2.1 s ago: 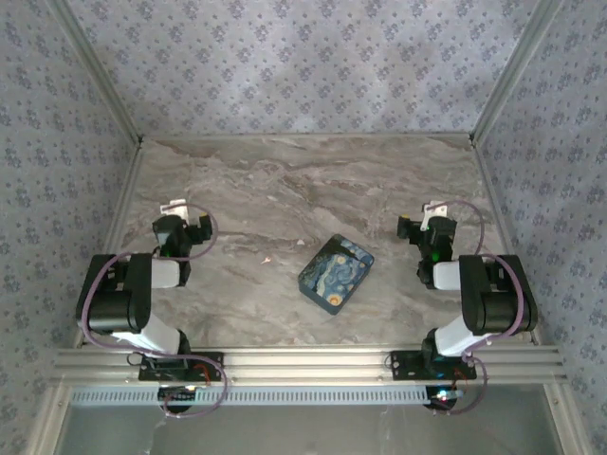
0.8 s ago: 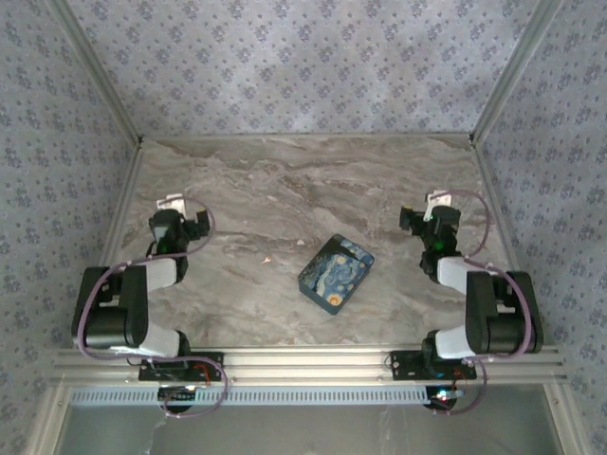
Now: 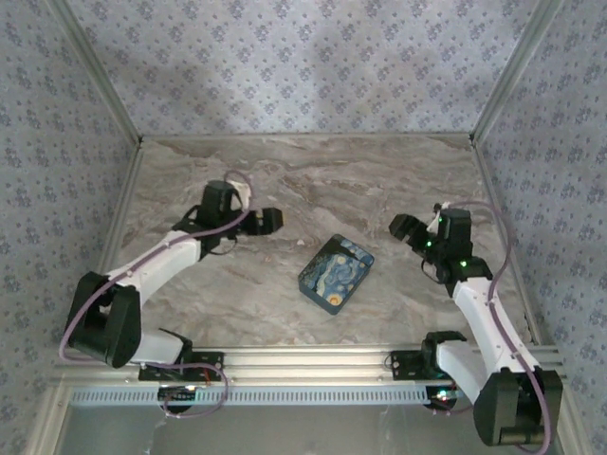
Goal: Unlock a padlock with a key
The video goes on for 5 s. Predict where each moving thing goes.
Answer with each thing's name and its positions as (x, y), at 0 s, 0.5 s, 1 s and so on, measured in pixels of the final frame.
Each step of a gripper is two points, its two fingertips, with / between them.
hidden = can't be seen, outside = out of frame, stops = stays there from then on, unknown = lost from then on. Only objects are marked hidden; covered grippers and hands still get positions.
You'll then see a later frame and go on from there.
blue Starry Night tin box: (336, 274) (336, 274) (333, 270) (329, 265) (328, 265) (326, 264) (321, 258) (314, 251) (312, 248) (317, 237) (318, 230)
small blue padlock: hidden hidden hidden hidden hidden (304, 280) (304, 277) (304, 274) (304, 273) (314, 261) (318, 255)
robot's left gripper: (261, 217)/(283, 216) (298, 258)/(317, 260) (307, 277)/(323, 280) (314, 285)/(331, 288) (294, 262)/(315, 266) (296, 229)/(316, 230) (301, 239)/(316, 240) (291, 238)/(306, 238) (278, 239)/(295, 237) (285, 236)/(299, 234) (288, 230)/(303, 227)
robot's right gripper: (394, 222)/(415, 236) (366, 259)/(384, 273) (348, 245)/(365, 256) (320, 222)/(338, 231) (346, 230)/(367, 240) (351, 270)/(369, 281) (339, 261)/(354, 272) (333, 238)/(349, 248) (331, 241)/(347, 251) (332, 222)/(348, 232) (332, 209)/(349, 217)

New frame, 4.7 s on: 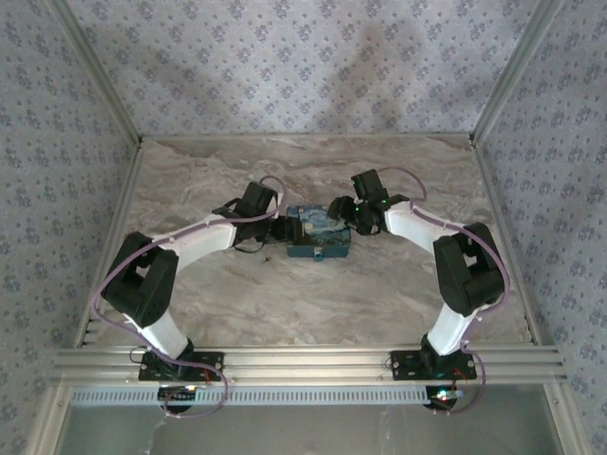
robot's left gripper: (287, 233)/(302, 230) (287, 228)/(304, 224) (272, 225)/(290, 221) (257, 248)/(270, 245) (265, 248)/(275, 247) (268, 251)/(273, 251) (270, 251)/(270, 251) (264, 237)/(264, 237) (264, 249)/(276, 249) (267, 255)/(274, 255) (269, 252)/(269, 252)
robot's right gripper: (331, 213)/(348, 222) (332, 210)/(349, 219) (338, 206)/(357, 215) (345, 227)/(365, 232) (351, 240)/(372, 245) (354, 241)/(374, 247) (357, 240)/(378, 246) (357, 239)/(377, 245) (356, 240)/(376, 246) (359, 240)/(379, 247) (361, 242)/(381, 249)

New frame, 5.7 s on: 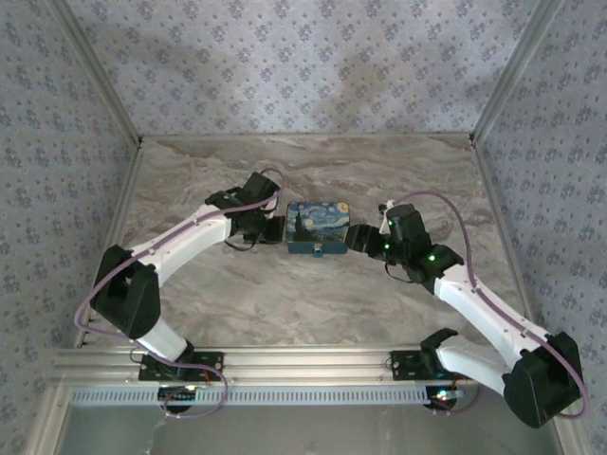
small silver keys: hidden (314, 215) (324, 221) (331, 226) (331, 226) (333, 220) (329, 215) (324, 210) stops
robot's left gripper: (279, 235)/(279, 235) (306, 214)/(306, 214) (326, 220)/(326, 220) (329, 222)/(329, 222) (330, 222)/(330, 222) (326, 219)/(332, 220) (304, 216)/(311, 217) (317, 210)/(320, 213) (318, 209)/(319, 212) (322, 211)/(323, 213) (324, 212)/(324, 212)
robot's right gripper: (347, 235)/(365, 240) (330, 239)/(343, 233) (327, 228)/(337, 218) (325, 233)/(332, 221) (328, 229)/(330, 225) (331, 224)/(331, 224) (334, 207)/(335, 207) (324, 204)/(325, 204) stops

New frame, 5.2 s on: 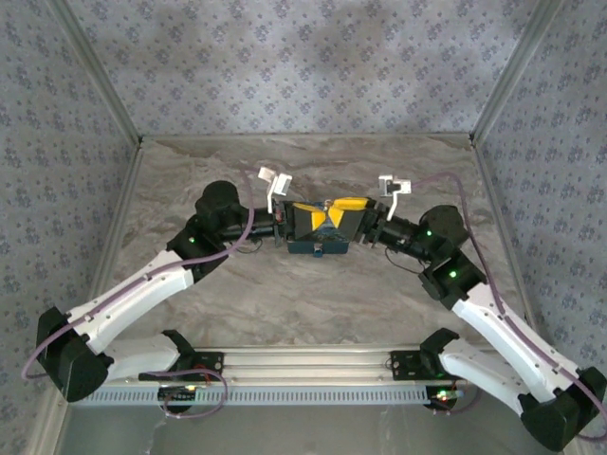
small silver keys: (326, 207) (325, 226) (323, 244) (324, 246) (324, 246) (324, 246) (324, 246) (324, 246) (320, 239) (315, 232) (311, 222)
robot's left gripper: (324, 213)/(324, 213) (324, 226)/(324, 226) (319, 246)/(319, 246) (320, 249)/(320, 249) (320, 250)/(320, 250) (320, 250)/(320, 250) (321, 250)/(321, 250) (320, 248)/(320, 248) (320, 247)/(320, 247) (319, 245)/(319, 245) (290, 219)/(303, 218)
robot's right gripper: (331, 209)/(336, 202) (350, 212)/(358, 209) (332, 236)/(341, 230) (324, 241)/(334, 234) (328, 235)/(339, 229) (331, 236)/(340, 229) (327, 242)/(333, 234) (328, 243)/(332, 237) (329, 242)/(330, 239) (329, 242)/(330, 242) (346, 217)/(346, 217)

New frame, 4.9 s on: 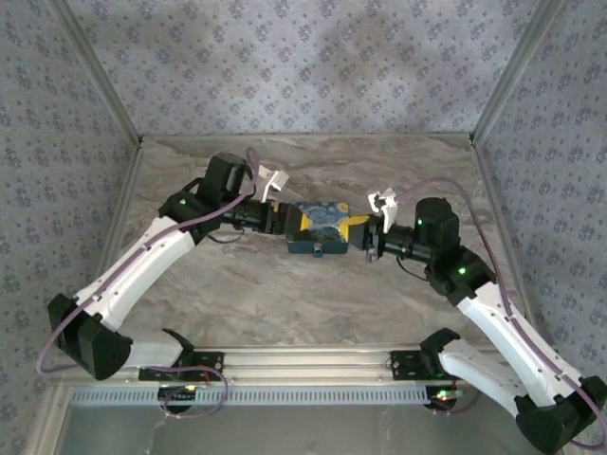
small silver keys: (311, 226) (310, 206) (313, 191) (331, 194) (328, 194) (320, 195) (312, 195) (310, 194) (318, 190) (325, 187) (326, 188)
robot's left gripper: (296, 222)/(308, 222) (280, 208)/(295, 200) (308, 186)/(318, 176) (325, 191)/(332, 183) (329, 192)/(333, 185) (332, 189)/(332, 189) (315, 185)/(315, 185) (307, 181)/(307, 181) (320, 173)/(320, 173) (326, 171)/(326, 171) (327, 173)/(327, 173)
robot's right gripper: (341, 225)/(342, 225) (339, 203)/(340, 202) (327, 205)/(327, 204) (327, 204)/(328, 203) (326, 202)/(326, 201) (327, 201)/(328, 200) (350, 205)/(371, 193) (359, 201)/(377, 202) (336, 192)/(340, 195) (330, 189)/(332, 189) (330, 185)/(331, 184)

